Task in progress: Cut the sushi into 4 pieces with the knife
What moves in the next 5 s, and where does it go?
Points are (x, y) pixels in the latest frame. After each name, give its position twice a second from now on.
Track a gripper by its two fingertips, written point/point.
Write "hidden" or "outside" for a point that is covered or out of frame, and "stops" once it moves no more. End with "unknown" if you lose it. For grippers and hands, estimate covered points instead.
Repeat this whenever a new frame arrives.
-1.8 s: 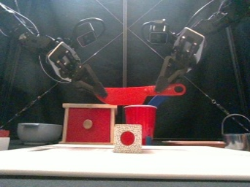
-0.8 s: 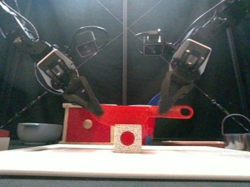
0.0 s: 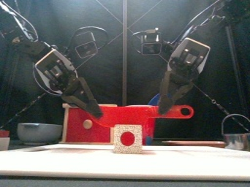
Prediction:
red plastic knife: (139, 115) (140, 115) (140, 124) (142, 135) (143, 136) (141, 133) (140, 116) (141, 113) (143, 113) (143, 113) (145, 122)
robot's left gripper: (91, 105)/(91, 104) (90, 103)/(90, 103) (89, 111)/(88, 110) (87, 130)/(87, 129) (92, 130)/(92, 130) (96, 124)/(95, 124) (93, 105)/(93, 104) (90, 97)/(89, 96) (85, 102)/(85, 101) (82, 104)/(81, 104) (79, 118)/(78, 118)
robot's right gripper: (165, 103)/(164, 103) (166, 101)/(165, 102) (168, 109)/(167, 110) (171, 122)/(171, 122) (171, 123)/(170, 123) (168, 122)/(168, 122) (166, 104)/(166, 105) (172, 96)/(172, 96) (176, 101)/(175, 102) (175, 101)/(174, 102) (178, 116)/(178, 116)

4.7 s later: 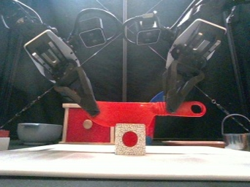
red plastic knife: (143, 113) (145, 128) (146, 132) (143, 123) (143, 115) (146, 111) (148, 109) (148, 118) (148, 128) (147, 131) (147, 134)
robot's left gripper: (81, 105)/(81, 104) (77, 130)/(76, 130) (83, 134)/(82, 133) (91, 131)/(91, 131) (90, 100)/(89, 100) (84, 98)/(84, 97) (83, 100)/(82, 99) (81, 102)/(80, 101) (75, 130)/(74, 130) (76, 134)/(76, 134) (88, 130)/(88, 130)
robot's right gripper: (175, 102)/(174, 102) (179, 122)/(178, 123) (178, 124)/(177, 124) (175, 124)/(175, 125) (174, 100)/(173, 100) (181, 95)/(180, 96) (182, 99)/(181, 99) (180, 100)/(180, 100) (185, 120)/(184, 120) (184, 123)/(183, 123) (178, 124)/(178, 124)

